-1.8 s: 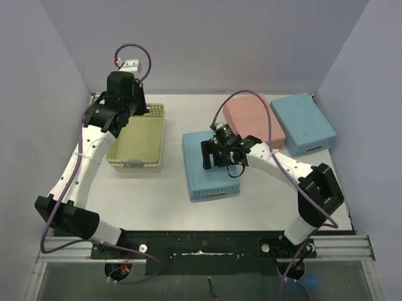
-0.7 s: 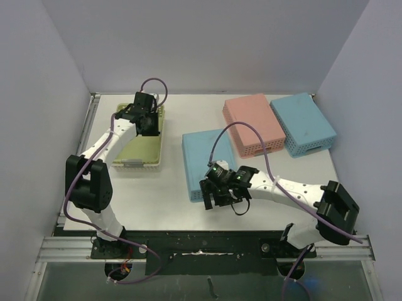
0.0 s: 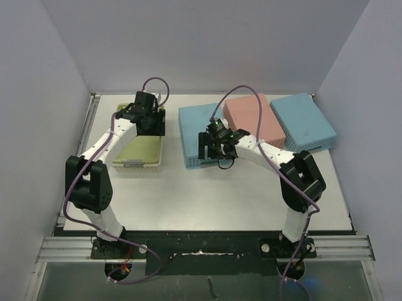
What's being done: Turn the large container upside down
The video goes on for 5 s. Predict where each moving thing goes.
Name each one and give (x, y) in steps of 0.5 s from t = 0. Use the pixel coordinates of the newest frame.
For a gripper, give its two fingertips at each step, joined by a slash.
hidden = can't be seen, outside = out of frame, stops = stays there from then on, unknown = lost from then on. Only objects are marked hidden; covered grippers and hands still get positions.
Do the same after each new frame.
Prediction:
green perforated basket: (139, 135) (138, 131) (139, 111) (169, 106) (223, 132) (243, 168) (250, 191) (253, 210) (252, 214) (251, 214) (248, 206)
white perforated basket: (139, 139) (142, 138) (158, 131) (160, 134) stops
robot's left gripper: (151, 133)/(163, 133) (159, 136)/(161, 136) (151, 107)/(152, 107) (160, 97)/(162, 97) (215, 129)/(216, 129) (240, 156)/(240, 155) (241, 172)/(241, 167) (230, 150)/(236, 148) (215, 145)/(223, 146) (188, 131)/(197, 130) (183, 135)/(192, 135)
robot's right gripper: (200, 157)/(219, 157) (205, 157)/(224, 157) (211, 151)/(230, 152) (216, 148)/(236, 149) (275, 117)/(299, 125) (301, 113)/(327, 123) (303, 117)/(329, 128) (274, 139)/(298, 143) (257, 158)/(278, 163) (239, 173)/(256, 186) (230, 181)/(232, 182)

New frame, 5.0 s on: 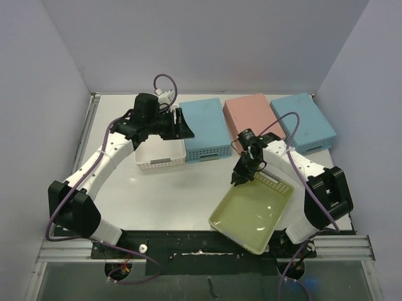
green perforated basket: (252, 209) (208, 169) (193, 179) (200, 200) (196, 199) (191, 199) (180, 200) (167, 201) (163, 202) (163, 202) (151, 203)
white perforated basket: (160, 137) (160, 137) (160, 137) (160, 137) (160, 137) (160, 137) (159, 136) (158, 135) (155, 133) (150, 131) (147, 129)
robot's left gripper: (184, 135)/(193, 135) (178, 133)/(187, 132) (176, 132)/(185, 132) (177, 133)/(185, 133) (178, 134)/(186, 133) (178, 135)/(187, 134) (173, 139)/(183, 137) (160, 138)/(171, 137) (172, 142)/(184, 143) (164, 138)/(173, 138) (158, 115)/(168, 114)
robot's right gripper: (233, 183)/(235, 184) (211, 151)/(213, 152) (198, 160)/(198, 160) (210, 184)/(209, 185) (218, 162)/(227, 166) (230, 175)/(245, 176) (205, 194)/(220, 190) (184, 178)/(197, 174) (229, 169)/(244, 172) (216, 186)/(231, 184) (198, 205)/(209, 196)

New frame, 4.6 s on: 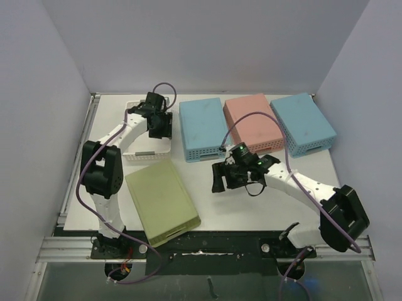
green perforated basket: (163, 202) (149, 203) (136, 203) (124, 204) (114, 202) (103, 200) stops
white perforated basket: (148, 129) (147, 129) (145, 129) (143, 129) (143, 129) (143, 129) (143, 129) (145, 126) (163, 105) (179, 107) (218, 160)
robot's left gripper: (162, 137)/(171, 137) (157, 110)/(167, 108) (135, 79)/(147, 78) (140, 90)/(151, 89) (133, 94)/(144, 92) (144, 112)/(156, 110) (157, 128)/(168, 128) (167, 135)/(169, 135) (175, 109)/(176, 109) (181, 114)/(182, 114) (215, 170)/(215, 170)
robot's right gripper: (213, 190)/(228, 186) (195, 204)/(207, 195) (164, 182)/(174, 172) (171, 197)/(182, 187) (156, 185)/(167, 174) (202, 172)/(217, 166) (207, 172)/(224, 165) (206, 171)/(223, 165) (205, 167)/(222, 161) (223, 157)/(241, 156) (259, 146)/(277, 153)

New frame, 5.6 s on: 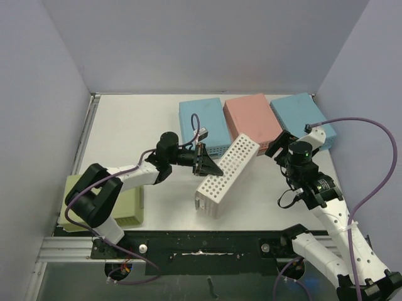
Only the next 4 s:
white perforated basket: (227, 176) (216, 172) (209, 170) (206, 174) (207, 196) stops
robot's left gripper: (223, 174)/(223, 173) (204, 164)/(206, 161) (195, 159)/(198, 157) (181, 160)/(185, 158) (172, 164)/(180, 161) (166, 143)/(177, 141) (151, 132)/(164, 129) (136, 129)/(151, 123) (132, 128)/(147, 122)
robot's right gripper: (271, 143)/(289, 152) (269, 144)/(287, 153) (258, 147)/(276, 154) (250, 149)/(268, 154) (250, 149)/(267, 154) (248, 147)/(266, 152) (262, 132)/(286, 141) (282, 131)/(306, 143) (287, 129)/(311, 142)

